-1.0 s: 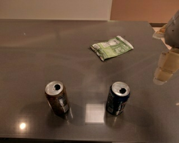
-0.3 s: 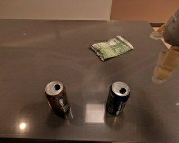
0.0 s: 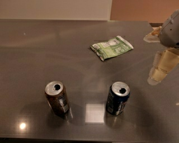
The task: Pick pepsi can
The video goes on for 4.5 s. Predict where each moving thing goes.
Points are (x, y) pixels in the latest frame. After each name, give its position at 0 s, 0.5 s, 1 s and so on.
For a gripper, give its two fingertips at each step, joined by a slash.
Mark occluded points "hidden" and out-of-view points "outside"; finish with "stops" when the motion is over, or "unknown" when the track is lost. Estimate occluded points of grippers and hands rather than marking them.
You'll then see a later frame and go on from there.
blue pepsi can: (118, 99) (118, 99) (118, 99) (118, 99) (118, 99) (118, 99) (118, 97) (120, 92) (125, 79) (128, 70)
robot gripper: (144, 39)/(151, 84) (136, 45)/(147, 92) (128, 54)/(143, 105) (121, 61)/(136, 112) (116, 66)/(131, 119) (113, 79)/(122, 110) (113, 82)/(119, 104) (115, 75)/(120, 97) (121, 62)/(125, 84) (124, 51)/(128, 74)

